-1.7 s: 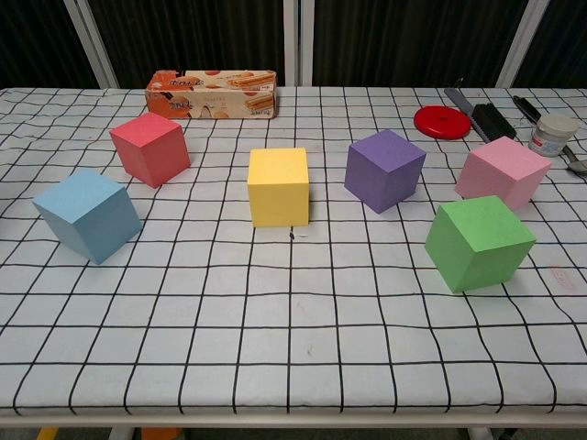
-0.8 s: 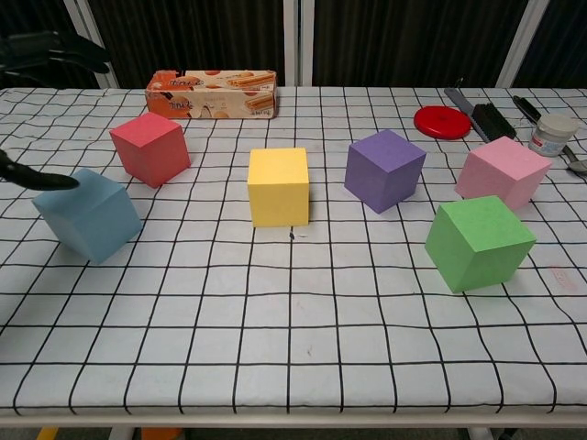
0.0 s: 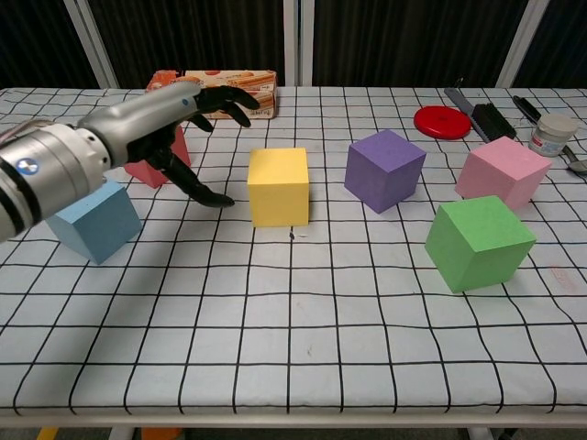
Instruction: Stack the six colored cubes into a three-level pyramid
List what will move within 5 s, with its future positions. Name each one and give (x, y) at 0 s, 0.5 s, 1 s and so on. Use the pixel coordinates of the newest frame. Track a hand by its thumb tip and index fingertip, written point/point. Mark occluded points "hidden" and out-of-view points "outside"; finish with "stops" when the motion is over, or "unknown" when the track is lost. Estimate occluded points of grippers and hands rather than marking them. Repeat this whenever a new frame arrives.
red cube: (151, 149) (151, 149) (151, 149) (151, 149) (151, 149) (151, 149) (151, 149) (151, 149) (150, 149) (156, 131) (163, 139)
left robot hand: (233, 203)/(249, 126) (257, 201)/(261, 137) (274, 201)/(271, 146) (271, 205)/(278, 148) (264, 204)/(284, 137) (214, 178)/(231, 99) (133, 137)/(131, 62) (173, 153)/(163, 96) (162, 155)/(145, 106) (161, 139)/(147, 94) (157, 151)/(161, 99)

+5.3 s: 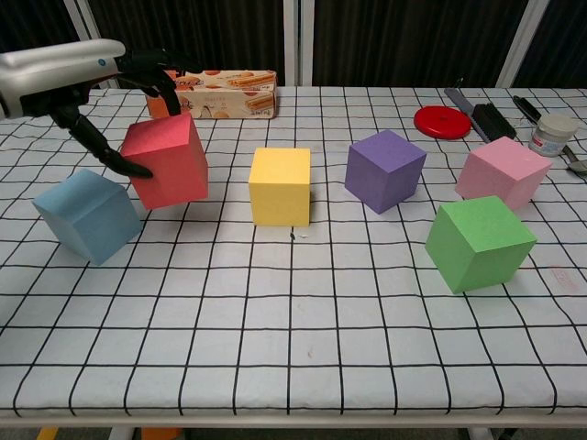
yellow cube: (280, 186) (280, 186) (287, 185) (290, 185) (292, 185) stops
red cube: (167, 161) (202, 166) (222, 171) (231, 182) (233, 186) stops
left robot hand: (151, 175)/(175, 115) (188, 181)/(212, 122) (211, 188)/(237, 130) (220, 198)/(245, 143) (224, 202)/(245, 150) (227, 204)/(248, 151) (227, 204)/(247, 152) (214, 207)/(247, 140) (190, 205)/(234, 120) outside outside
right robot hand: outside outside outside outside outside outside outside outside outside (534, 140)/(472, 51) (442, 170)/(386, 105)

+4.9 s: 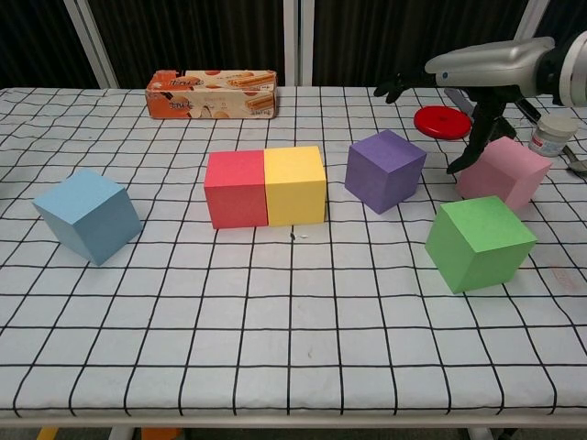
yellow cube: (295, 185) (295, 185) (295, 185) (295, 185) (295, 185) (294, 185) (292, 185) (288, 184) (285, 183) stops
purple cube: (384, 170) (385, 169) (382, 165) (378, 169) (363, 178) (356, 180) (351, 178) (347, 175) (345, 174) (342, 175) (338, 177)
right robot hand: (449, 170)/(388, 101) (416, 170)/(379, 124) (399, 165)/(375, 128) (389, 167)/(372, 131) (368, 177)/(356, 140) (358, 180)/(349, 144) (353, 178)/(344, 141) (348, 175)/(341, 138) (345, 174)/(340, 136) (341, 175)/(336, 139) (337, 177)/(332, 141)

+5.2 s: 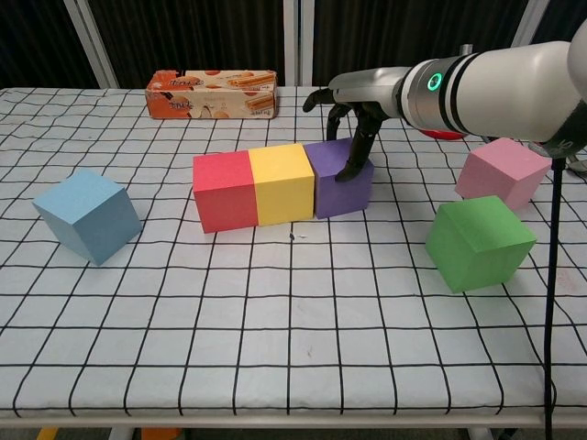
light blue cube: (90, 215) (90, 215) (90, 215) (90, 215) (90, 212) (87, 160) (167, 135) (254, 132) (252, 129) (254, 139) (256, 138)
left robot hand: outside outside outside (4, 210)/(60, 145) (58, 226)/(122, 159) (63, 179)/(103, 114) (144, 153)/(183, 91) (232, 146)/(276, 92) (229, 142)/(276, 91) (215, 140)/(269, 90) (173, 103)/(233, 44)
right robot hand: (337, 179)/(331, 141) (341, 174)/(325, 127) (417, 93)/(397, 33) (501, 64)/(493, 0) (539, 63)/(533, 0) (553, 50)/(548, 0) outside outside outside outside outside

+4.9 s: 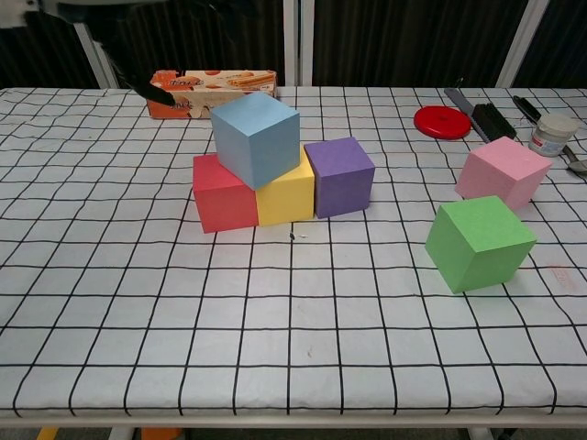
green cube: (478, 244) (478, 244) (478, 244) (473, 219) (455, 169) (390, 107) (356, 108) (344, 122) (334, 128) (328, 129) (327, 128)
right robot hand: outside (585, 105)/(535, 32) (548, 192)/(496, 119) (536, 230)/(458, 156) (486, 180)/(445, 122) (413, 111)/(382, 58) (374, 110)/(344, 60) (359, 123)/(331, 77) (347, 128)/(320, 85) (340, 129)/(315, 86) (340, 128)/(314, 86)

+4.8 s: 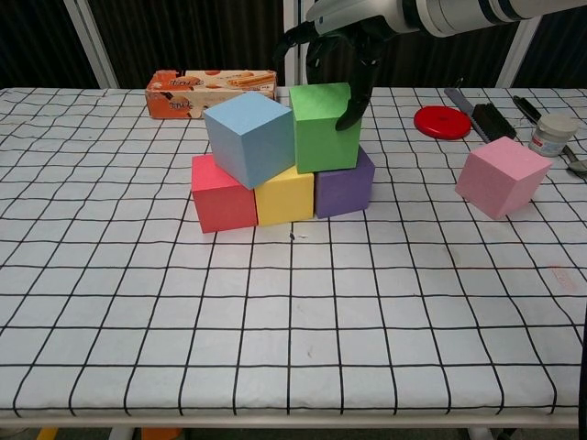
light blue cube: (249, 138) (250, 138) (250, 138) (250, 138) (250, 138) (247, 131) (240, 116) (240, 111) (244, 119) (244, 128) (245, 133)
right robot hand: (338, 127)/(313, 85) (345, 129)/(316, 86) (350, 135)/(310, 89) (330, 122)/(277, 66) (294, 122)/(238, 63) (265, 135)/(225, 89) (247, 118)/(225, 75) (240, 112)/(229, 68) (238, 121)/(234, 76) (236, 131)/(234, 86) (237, 136)/(235, 90)

